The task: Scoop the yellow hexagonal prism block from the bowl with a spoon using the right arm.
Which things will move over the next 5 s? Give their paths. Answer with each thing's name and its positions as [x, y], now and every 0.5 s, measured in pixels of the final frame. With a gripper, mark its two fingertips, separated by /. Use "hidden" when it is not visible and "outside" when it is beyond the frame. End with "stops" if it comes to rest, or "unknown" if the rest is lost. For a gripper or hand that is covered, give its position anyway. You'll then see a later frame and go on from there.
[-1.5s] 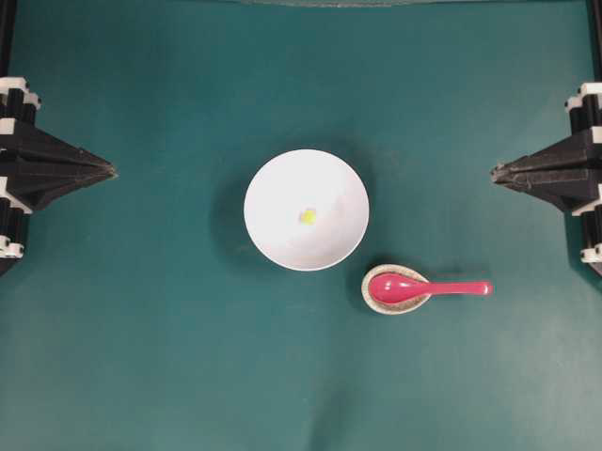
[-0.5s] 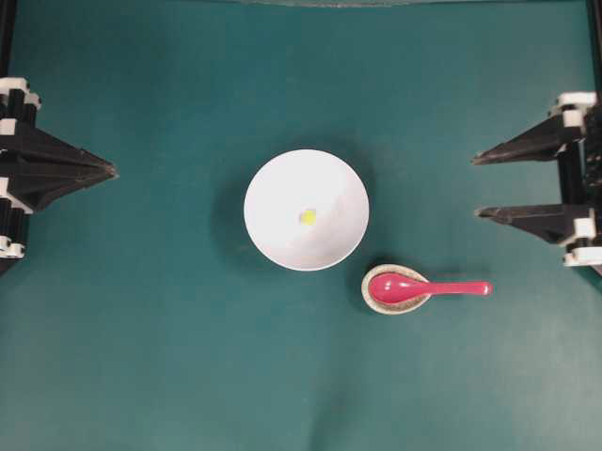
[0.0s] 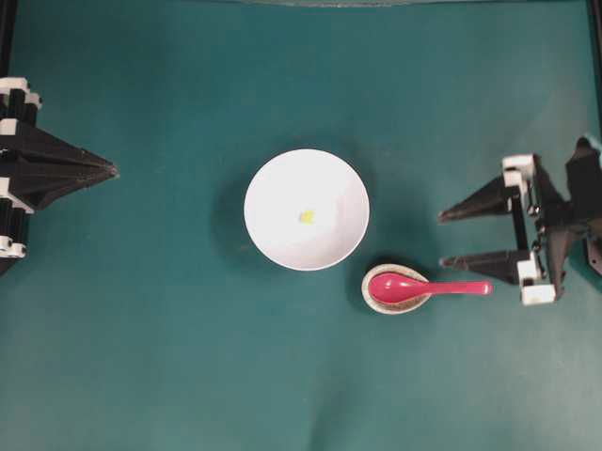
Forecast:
red spoon: [423, 288] [423, 288] [423, 288] [425, 287] [428, 284] [419, 262] [407, 237] [402, 228] [411, 236] [429, 240] [439, 252]
right gripper: [438, 218]/[440, 262] [435, 240]/[437, 276] [432, 263]/[434, 290] [431, 275]/[433, 296] [434, 273]/[435, 290] [427, 251]/[427, 269] [417, 224]/[417, 243] [412, 213]/[412, 234] [420, 222]/[420, 241] [440, 226]/[441, 245] [450, 238]/[451, 256]

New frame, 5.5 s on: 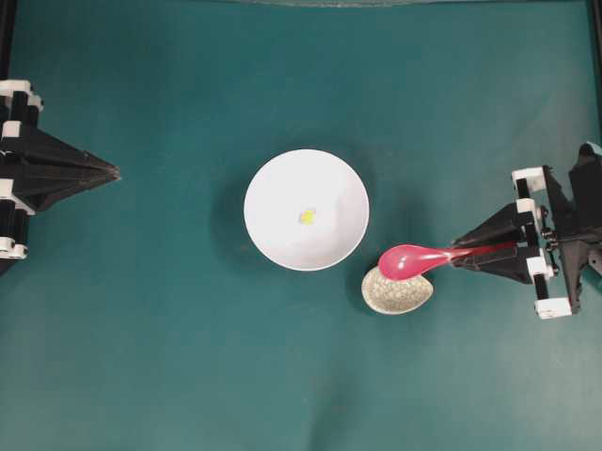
red spoon: [440, 257] [428, 302] [457, 350] [462, 359] [472, 369] [467, 358] [470, 364] [468, 361] [465, 359] stops
right gripper: [451, 244]/[451, 263] [450, 239]/[453, 277] [451, 243]/[455, 282] [456, 261]/[462, 300] [489, 310]/[503, 346] [476, 324]/[495, 353] [469, 337]/[489, 365] [468, 341]/[487, 363] [471, 344]/[484, 360] [474, 344]/[484, 358] [478, 339]/[487, 354]

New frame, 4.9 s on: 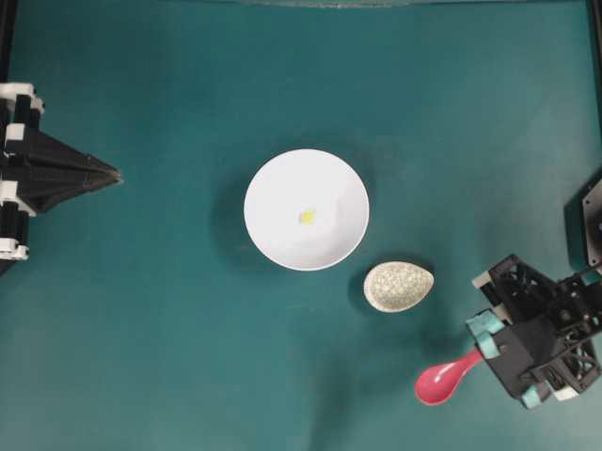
red spoon: [467, 365] [450, 331] [434, 299] [430, 291] [427, 284] stops
right gripper: [480, 345]/[489, 360] [472, 318]/[477, 333] [464, 291]/[464, 307] [455, 283]/[456, 299] [447, 275]/[448, 294] [444, 269]/[447, 297] [440, 263]/[444, 301] [435, 263]/[442, 299] [438, 259]/[445, 294] [438, 257]/[444, 292] [436, 261]/[441, 289]

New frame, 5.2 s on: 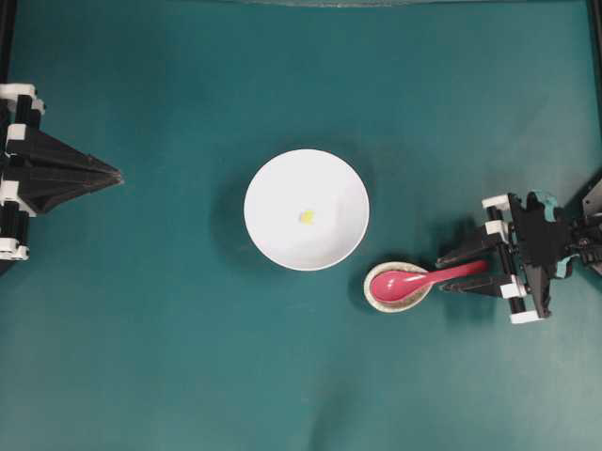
red spoon: [423, 281] [422, 281] [423, 285] [447, 274] [449, 279] [449, 279] [449, 279] [449, 279] [449, 279] [449, 272] [449, 272]
right gripper: [436, 263]/[440, 288] [435, 268]/[436, 283] [433, 270]/[434, 276] [430, 249]/[431, 255] [435, 245]/[436, 251] [451, 243]/[454, 259] [472, 241]/[476, 272] [460, 253]/[464, 283] [458, 259]/[461, 285] [456, 264]/[457, 280] [457, 265]/[458, 281]

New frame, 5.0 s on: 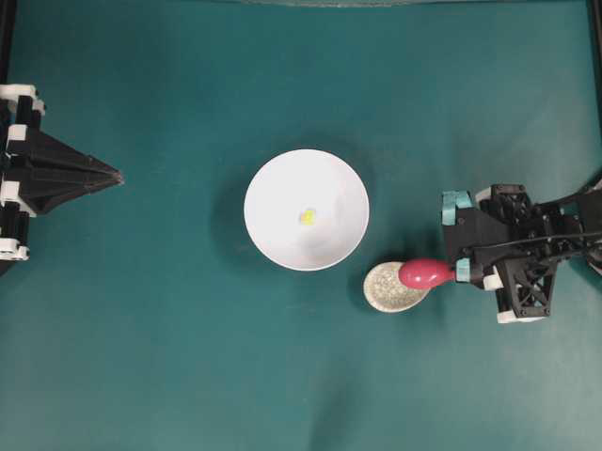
red spoon: [449, 272] [442, 272] [439, 272] [436, 272] [435, 272] [438, 275] [474, 287] stops
right gripper: [457, 265]/[458, 281] [453, 264]/[453, 280] [450, 264]/[451, 280] [447, 264]/[448, 280] [446, 264]/[447, 280] [440, 263]/[442, 281] [436, 260]/[439, 284] [444, 260]/[447, 283] [479, 261]/[481, 284] [493, 271]/[495, 294] [483, 272]/[485, 296]

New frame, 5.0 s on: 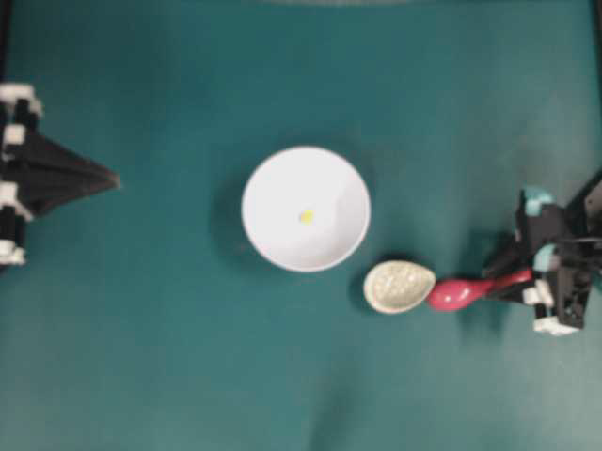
red spoon: [475, 288] [473, 292] [471, 295] [469, 298] [456, 288] [438, 272] [435, 264] [436, 269] [429, 273] [432, 268] [432, 268]
right gripper: [483, 272]/[484, 296] [479, 277]/[481, 299] [475, 281]/[477, 302] [471, 285]/[473, 305] [459, 275]/[461, 296] [438, 259]/[440, 280] [433, 257]/[438, 275] [436, 260]/[443, 279] [435, 257]/[444, 284] [437, 253]/[448, 284] [442, 253]/[451, 284]

